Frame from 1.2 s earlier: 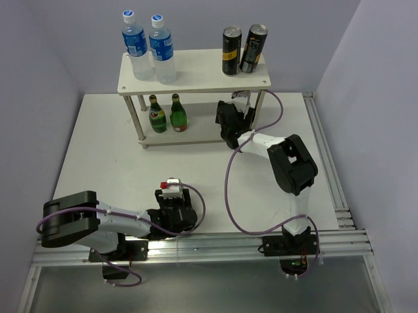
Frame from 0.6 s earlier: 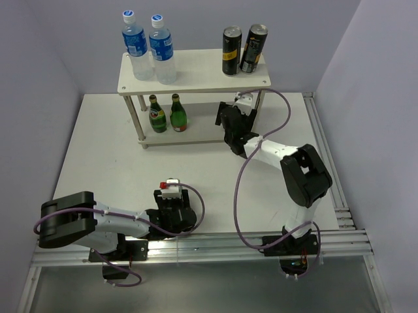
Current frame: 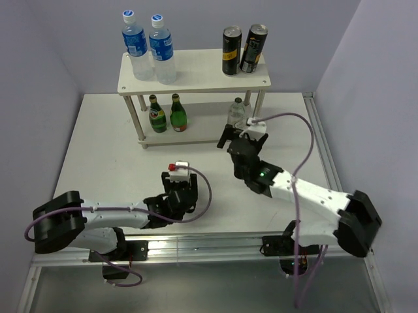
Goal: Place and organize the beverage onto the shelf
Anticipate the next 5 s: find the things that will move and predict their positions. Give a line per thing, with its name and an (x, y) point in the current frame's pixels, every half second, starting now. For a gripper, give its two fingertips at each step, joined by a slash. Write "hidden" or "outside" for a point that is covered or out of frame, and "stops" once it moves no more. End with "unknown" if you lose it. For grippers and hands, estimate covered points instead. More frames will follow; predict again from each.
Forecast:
robot's left gripper: (176, 175)/(193, 176) (194, 131)/(210, 132) (202, 122)/(217, 124) (203, 121)/(218, 122) (209, 118)/(224, 119) (209, 117)/(229, 119) (203, 126)/(224, 129) (191, 166)/(215, 168) (142, 145)/(171, 141) (121, 141)/(149, 137) (122, 142)/(150, 139)
robot's right gripper: (226, 131)/(249, 136) (237, 172)/(258, 176) (239, 183)/(261, 186) (240, 183)/(262, 187) (240, 184)/(262, 187) (240, 184)/(262, 188) (240, 185)/(262, 189) (224, 186)/(247, 182) (254, 142)/(279, 141) (268, 144)/(293, 143) (266, 145)/(292, 144)

